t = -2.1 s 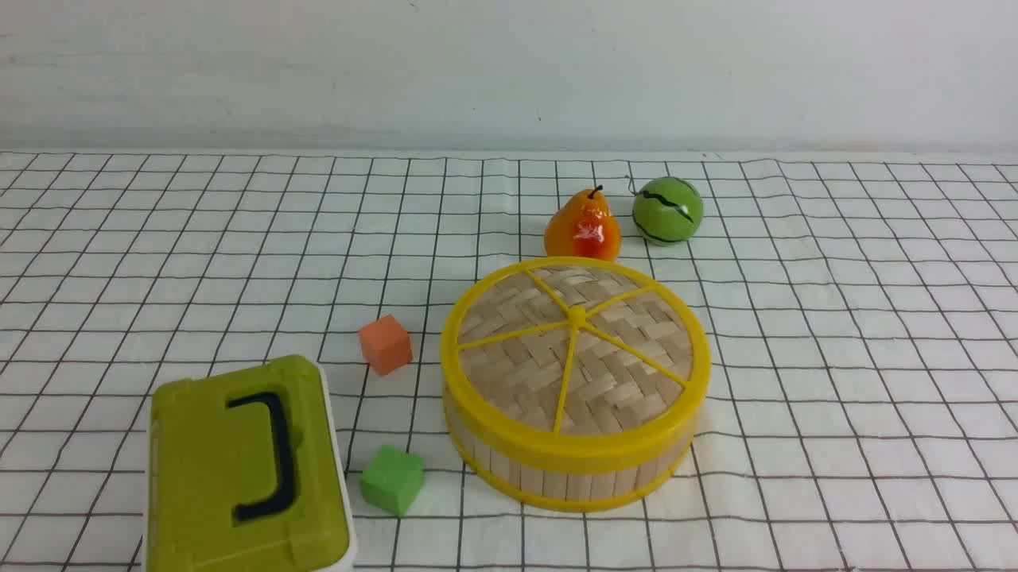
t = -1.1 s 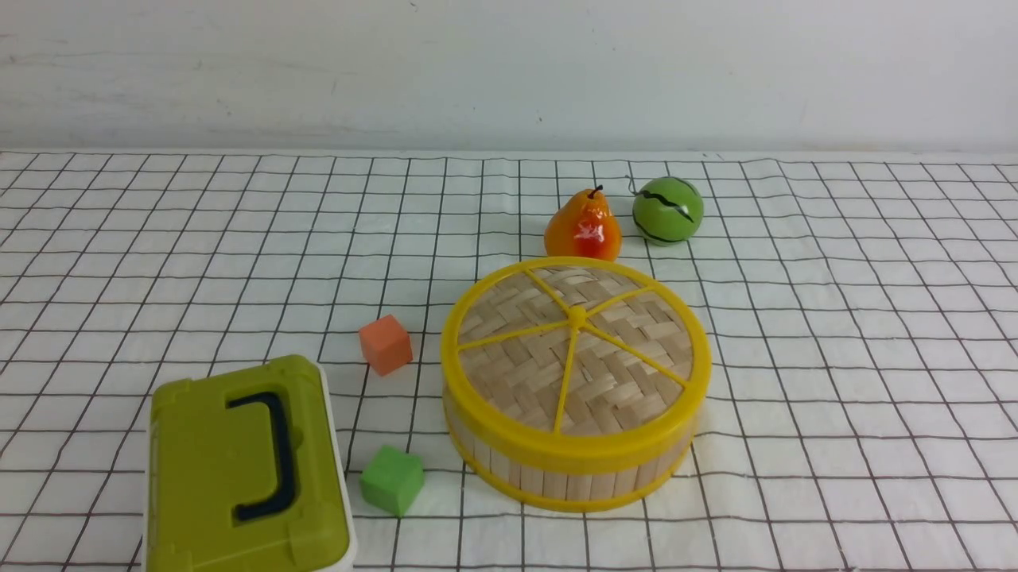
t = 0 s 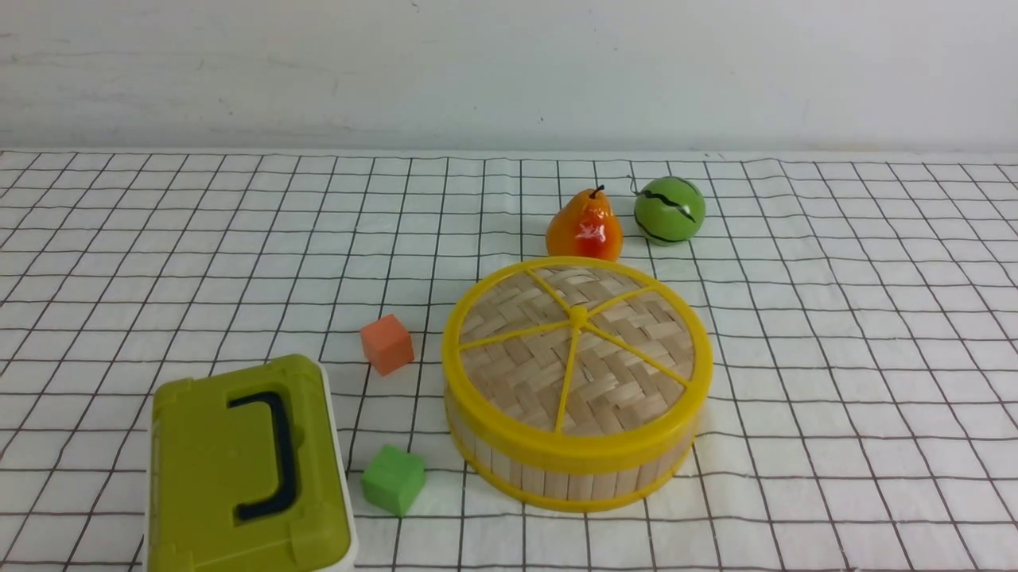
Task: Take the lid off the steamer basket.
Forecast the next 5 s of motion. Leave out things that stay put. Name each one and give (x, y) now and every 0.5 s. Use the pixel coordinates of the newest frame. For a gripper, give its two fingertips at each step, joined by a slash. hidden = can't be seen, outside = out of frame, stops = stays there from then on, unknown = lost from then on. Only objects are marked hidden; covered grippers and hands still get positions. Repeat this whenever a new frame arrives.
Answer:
yellow-rimmed woven steamer lid: (576, 359) (576, 359) (576, 359) (576, 359) (576, 359) (612, 327) (702, 247) (776, 269) (840, 361) (864, 401) (862, 407)
black robot gripper: outside outside outside (687, 281)/(659, 262) (618, 313)/(602, 294) (606, 302)/(599, 283) (705, 215)/(696, 197) (782, 237)/(774, 220) (844, 332)/(839, 316) outside outside

